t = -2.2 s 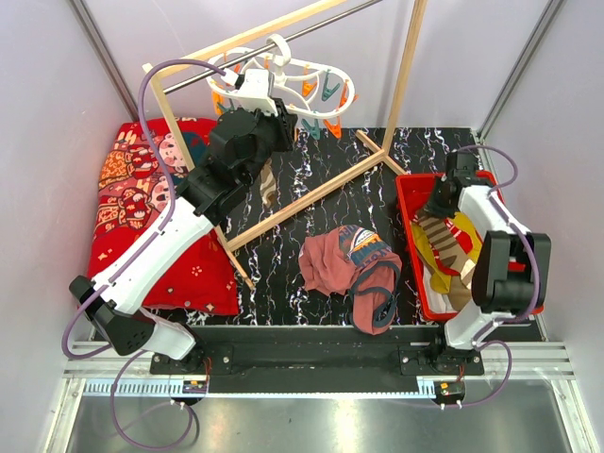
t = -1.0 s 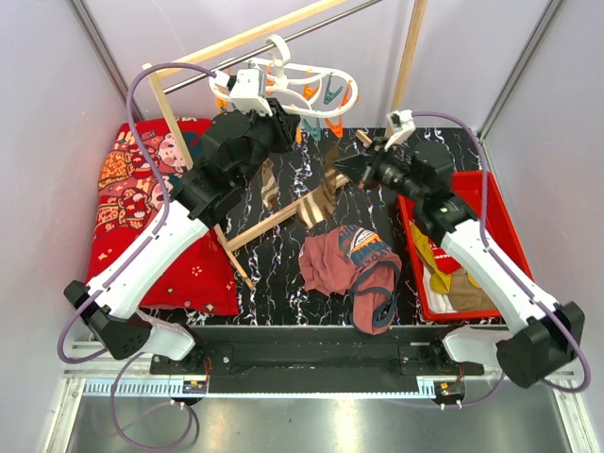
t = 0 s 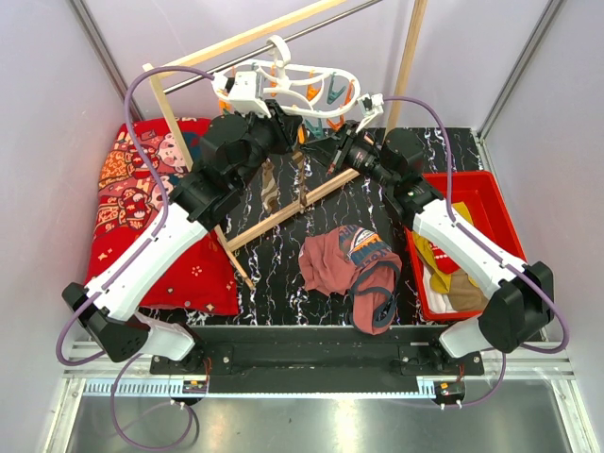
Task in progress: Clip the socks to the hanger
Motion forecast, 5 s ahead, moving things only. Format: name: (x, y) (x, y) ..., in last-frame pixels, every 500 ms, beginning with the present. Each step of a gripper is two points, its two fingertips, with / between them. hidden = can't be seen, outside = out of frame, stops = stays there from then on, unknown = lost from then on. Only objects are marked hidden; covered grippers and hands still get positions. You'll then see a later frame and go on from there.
brown striped sock: (301, 176) (300, 177) (292, 181) (295, 175) (303, 158) (304, 165) (305, 163) (306, 158) (306, 163) (307, 167) (303, 170)
robot's left gripper: (292, 116)/(299, 117) (289, 115)/(297, 115) (289, 115)/(296, 115) (282, 118)/(302, 116) (282, 117)/(298, 116) (281, 116)/(296, 115) (280, 117)/(296, 116) (279, 118)/(295, 118) (278, 118)/(294, 118) (272, 121)/(292, 120) (283, 131)/(306, 132)
robot's right gripper: (301, 146)/(301, 146) (299, 146)/(299, 146) (294, 146)/(294, 146) (293, 145)/(296, 144) (306, 153)/(319, 147) (316, 147)/(332, 139) (315, 137)/(331, 127) (310, 133)/(321, 124) (315, 130)/(317, 128) (309, 134)/(312, 131) (304, 141)/(308, 139)

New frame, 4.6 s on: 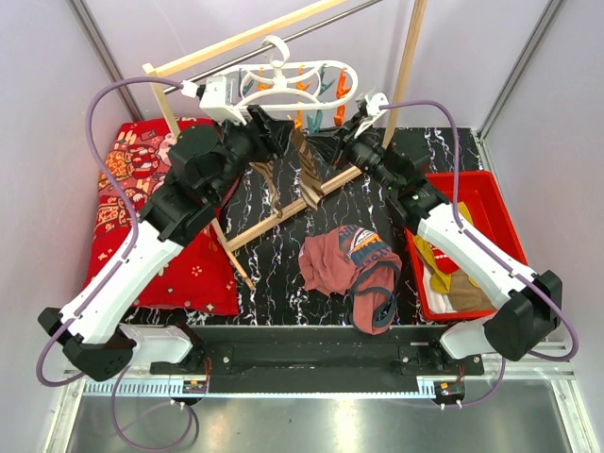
white clip hanger: (281, 87) (283, 85) (285, 85) (284, 90) (286, 92) (287, 92) (290, 93) (292, 93) (291, 93) stops
brown striped sock: (307, 168) (302, 171) (297, 174) (292, 178) (290, 176) (292, 179) (292, 179) (291, 175) (296, 181) (293, 176) (293, 176)
robot's left gripper: (271, 122)/(292, 122) (285, 130)/(308, 131) (295, 128)/(303, 128) (293, 127)/(294, 127) (294, 127)/(295, 127) (297, 127)/(297, 127) (298, 127)/(299, 127) (295, 127)/(299, 127) (279, 126)/(308, 130) (293, 122)/(317, 129) (301, 123)/(319, 126)
robot's right gripper: (308, 135)/(312, 133) (304, 141)/(307, 139) (300, 144)/(303, 142) (292, 152)/(306, 143) (294, 153)/(306, 142) (294, 151)/(306, 140) (299, 143)/(307, 136) (299, 143)/(302, 140) stops

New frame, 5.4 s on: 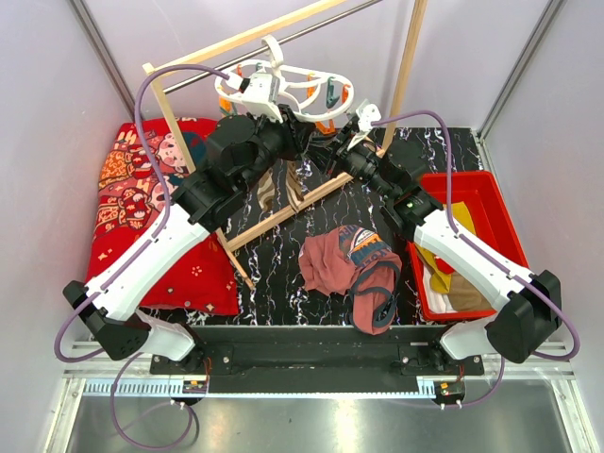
red Santa sock: (444, 230) (444, 230) (444, 230) (444, 230) (444, 231) (456, 242) (454, 236) (448, 226) (449, 225) (444, 216) (418, 197)
red Santa sock: (438, 244) (438, 244) (438, 244) (438, 244) (438, 245) (448, 251) stops
robot's right gripper: (300, 142)/(303, 140) (314, 163)/(332, 152) (384, 194)/(411, 195) (430, 193)/(450, 201) (420, 209)/(434, 215) (438, 224)/(451, 233) (427, 200)/(441, 205) (413, 204)/(424, 207) (421, 208)/(422, 208) (431, 185)/(431, 185) (419, 167)/(419, 167)

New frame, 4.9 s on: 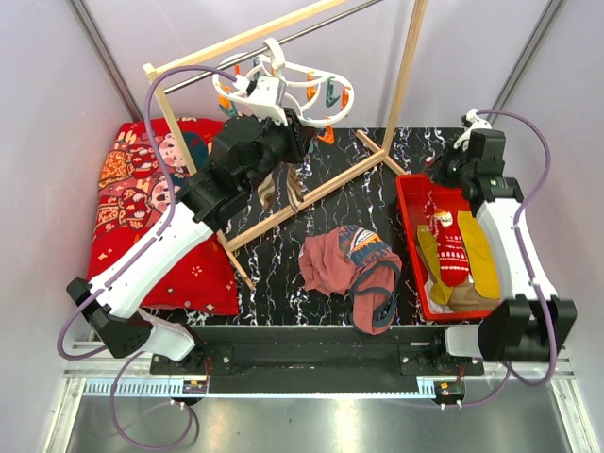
white clip hanger: (283, 89) (285, 91) (287, 92) (288, 92) (286, 92) (287, 92) (288, 91) (281, 88) (273, 84) stops
brown striped sock: (294, 176) (295, 176) (297, 176) (298, 176) (295, 175) (298, 175) (295, 174) (297, 174) (297, 171) (302, 169) (301, 165)
red Santa sock: (434, 200) (365, 189) (334, 186) (319, 190) (323, 188) (322, 188) (318, 186) (320, 177) (319, 168) (322, 158) (320, 153)
robot's left gripper: (307, 127)/(314, 129) (311, 126)/(319, 127) (316, 126)/(322, 127) (318, 125)/(324, 126) (317, 126)/(324, 127) (317, 127)/(323, 127) (310, 126)/(329, 129) (307, 125)/(324, 127) (296, 122)/(313, 123) (288, 122)/(305, 123) (277, 122)/(295, 122)
robot's right gripper: (427, 171)/(427, 171) (370, 161)/(370, 161) (334, 163)/(334, 163) (322, 163)/(322, 163) (322, 160)/(322, 160) (321, 152)/(321, 152) (318, 149)/(318, 148) (320, 154)/(334, 144) (341, 149)/(357, 139) (339, 135)/(351, 125) (331, 121)/(339, 111)

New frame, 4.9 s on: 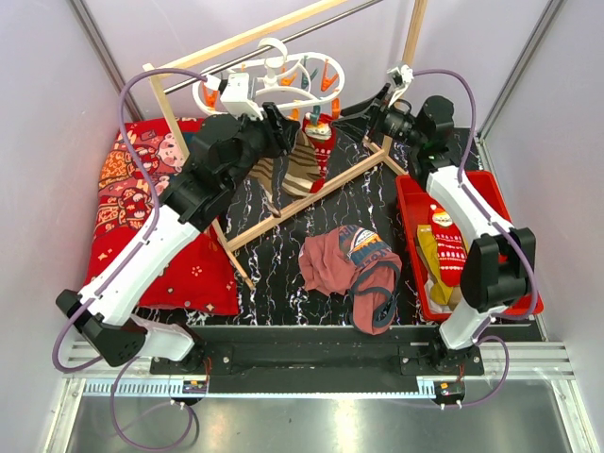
white clip hanger: (269, 84) (269, 84) (264, 85) (265, 91) (261, 92) (258, 91) (261, 89) (264, 87) (270, 84) (283, 78) (305, 78)
brown striped sock: (301, 165) (303, 167) (299, 165) (295, 179) (284, 177) (281, 176) (282, 177) (281, 177) (284, 178) (293, 171) (293, 160)
brown striped sock: (265, 175) (263, 175) (262, 175) (261, 183) (249, 183) (252, 177) (253, 176) (255, 175) (261, 171) (268, 158) (279, 154)
red Santa sock: (320, 153) (323, 156) (320, 155) (312, 169) (304, 179) (301, 181) (301, 181) (300, 180) (300, 179) (303, 175) (309, 177)
robot's left gripper: (279, 122)/(297, 122) (273, 124)/(291, 124) (276, 125)/(293, 125) (286, 129)/(304, 132) (297, 131)/(314, 135) (304, 133)/(318, 134) (303, 129)/(313, 129) (305, 131)/(309, 131) (302, 128)/(305, 128) (306, 128)/(308, 127) (315, 125)/(317, 125)
robot's right gripper: (332, 122)/(341, 112) (328, 118)/(333, 107) (329, 123)/(331, 120) (322, 128)/(324, 125) (313, 144)/(315, 143) (311, 146)/(314, 144) (311, 147)/(313, 146) (306, 153)/(319, 145) (316, 151)/(329, 139) (312, 149)/(320, 139) (313, 141)/(315, 138)

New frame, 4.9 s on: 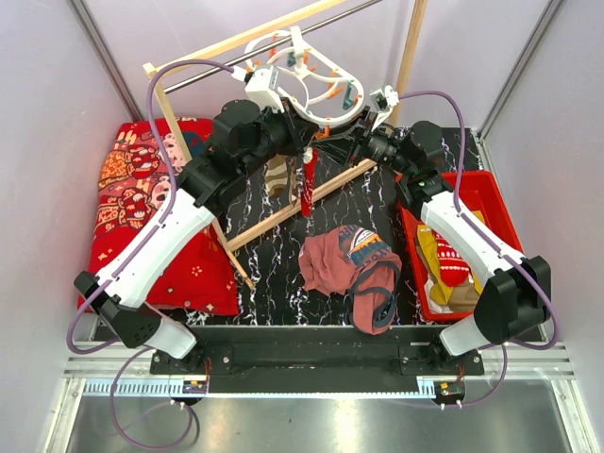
white clip hanger: (303, 78) (310, 77) (312, 76) (312, 75) (306, 73) (299, 71) (303, 72) (307, 73) (311, 73) stops
brown striped sock: (292, 169) (295, 139) (297, 151) (297, 157) (294, 157) (292, 162) (291, 158) (291, 154) (292, 153) stops
brown striped sock: (277, 162) (286, 134) (286, 138) (284, 143) (278, 142) (274, 137) (280, 141) (283, 145) (284, 145) (286, 143) (288, 142)
red Santa sock: (309, 177) (310, 176) (309, 171) (309, 169) (306, 170) (305, 168) (307, 169) (304, 166) (304, 168) (306, 169) (310, 167)
red Santa sock: (448, 246) (448, 246) (448, 246) (448, 246) (448, 246) (448, 246) (448, 246) (448, 246) (448, 245) (448, 241) (444, 224)
robot's left gripper: (314, 125)/(316, 125) (312, 124)/(320, 124) (303, 123)/(328, 125) (309, 128)/(333, 132) (318, 130)/(326, 131) (319, 129)/(322, 129) (321, 129)/(324, 129) (316, 128)/(319, 128) stops
robot's right gripper: (312, 142)/(316, 135) (315, 140)/(316, 139) (313, 143)/(314, 141) (312, 144)/(313, 143) (313, 145)/(314, 143) (320, 156)/(334, 145) (399, 183)/(421, 184) (435, 198)/(452, 206) (434, 212)/(445, 217) (436, 215)/(436, 215) (439, 182)/(439, 182)

